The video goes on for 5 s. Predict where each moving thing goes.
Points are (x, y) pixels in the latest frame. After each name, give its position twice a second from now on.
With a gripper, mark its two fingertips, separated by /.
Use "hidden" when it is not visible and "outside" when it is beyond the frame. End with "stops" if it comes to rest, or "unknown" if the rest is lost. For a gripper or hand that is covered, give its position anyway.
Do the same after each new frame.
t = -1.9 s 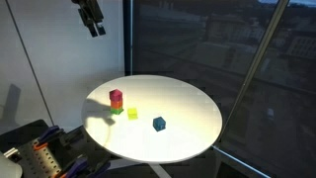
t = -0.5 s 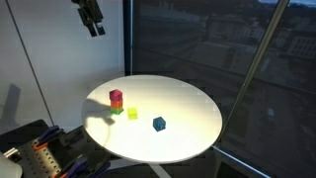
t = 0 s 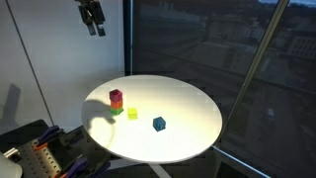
gripper: (102, 36)/(94, 36) (101, 42)/(91, 38) (104, 51)/(93, 46) (107, 61)/(97, 56) (111, 68)/(100, 63) (115, 71)/(106, 66) (117, 72)/(107, 66) (117, 72)/(107, 66) (120, 77)/(110, 71) (119, 85)/(109, 80) (119, 91)/(109, 85)

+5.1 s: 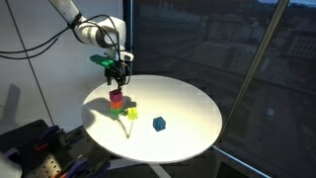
magenta cube: (116, 95) (116, 95) (116, 95) (116, 95) (116, 95) (116, 96) (116, 96) (118, 91) (122, 89) (126, 92) (130, 95)
gripper: (119, 91)/(110, 86) (119, 93)/(111, 87) (120, 93)/(112, 87) (122, 94)/(114, 88) (122, 97)/(115, 91) (121, 99)/(115, 93) (120, 98)/(115, 94) (121, 92)/(117, 89) (126, 91)/(122, 87) (130, 93)/(126, 89) (134, 95)/(130, 92)

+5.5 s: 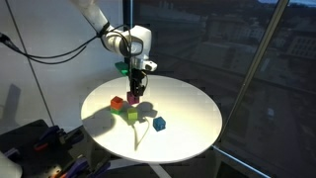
magenta cube: (133, 98) (136, 99) (139, 100) (141, 100) (143, 100) (143, 100) (144, 101) (144, 102) (143, 105) stops
gripper: (136, 100)/(133, 96) (138, 103)/(135, 99) (142, 103)/(138, 98) (144, 102)/(141, 98) (146, 102)/(143, 98) (146, 103)/(143, 99) (146, 103)/(143, 99) (147, 103)/(144, 99) (146, 107)/(143, 103) (146, 108)/(144, 103) (148, 107)/(146, 103)

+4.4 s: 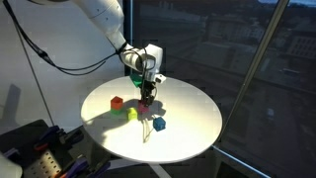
magenta cube: (143, 106) (145, 106) (145, 107) (145, 109) (144, 110) (143, 111) (146, 114) stops
gripper: (146, 108)/(144, 104) (148, 107)/(145, 103) (148, 109)/(146, 104) (148, 110)/(146, 106) (147, 111)/(144, 107) (146, 111)/(144, 107) (147, 112)/(143, 105) (146, 111)/(143, 104) (145, 107)/(141, 100) (143, 104)/(138, 97) (143, 101)/(137, 95)

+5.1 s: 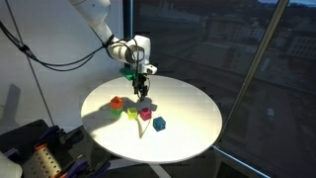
gripper: (142, 101)/(136, 94) (136, 100)/(129, 94) (131, 98)/(124, 93) (130, 98)/(124, 92) (129, 98)/(123, 92) (127, 97)/(120, 91) (126, 96)/(118, 90) (122, 96)/(114, 90) (121, 97)/(112, 91) (122, 98)/(112, 92) (121, 99)/(111, 93)

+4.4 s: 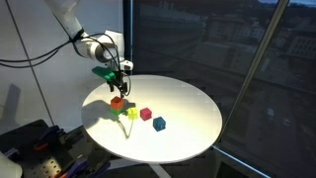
gripper: (122, 98)/(112, 92) (121, 99)/(111, 93) (121, 100)/(110, 95) (121, 101)/(110, 96) (121, 103)/(110, 97) (121, 104)/(110, 98) (122, 103)/(112, 98) (122, 104)/(112, 99) (121, 106)/(113, 102) (119, 105)/(114, 102) (118, 102)/(113, 99)

